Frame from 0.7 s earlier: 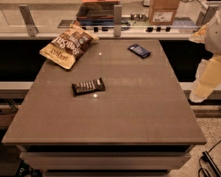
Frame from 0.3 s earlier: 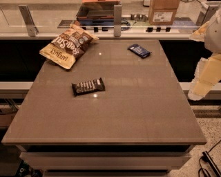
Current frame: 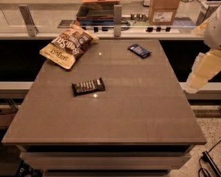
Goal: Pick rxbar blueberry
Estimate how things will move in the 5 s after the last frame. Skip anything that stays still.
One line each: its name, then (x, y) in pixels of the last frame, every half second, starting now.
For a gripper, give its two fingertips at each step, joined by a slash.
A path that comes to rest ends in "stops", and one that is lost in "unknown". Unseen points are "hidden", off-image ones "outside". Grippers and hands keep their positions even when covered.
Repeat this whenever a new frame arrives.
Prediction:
robot gripper: (190, 90)/(189, 81) (182, 77)/(184, 69) (177, 67)/(180, 61) (172, 61)/(175, 57) (163, 59)/(167, 55) (154, 59)/(158, 54) (149, 58)/(153, 53) (147, 57)/(151, 52) (145, 57)/(149, 52) (142, 57)/(146, 52) (138, 57)/(142, 52)

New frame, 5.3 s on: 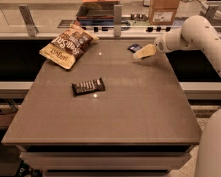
blue rxbar blueberry bar: (139, 51) (139, 51) (139, 51) (139, 51) (139, 51) (138, 51) (138, 51) (140, 47) (143, 41) (143, 36) (143, 30)
robot gripper: (135, 56)/(140, 51) (133, 56)/(138, 51) (133, 55)/(137, 50) (134, 54)/(137, 50) (134, 53)/(137, 49) (135, 52)/(137, 50) (135, 52)/(137, 50) (138, 47)/(139, 45) (140, 41)/(142, 39) (141, 36)/(143, 34) (142, 31)/(143, 29)

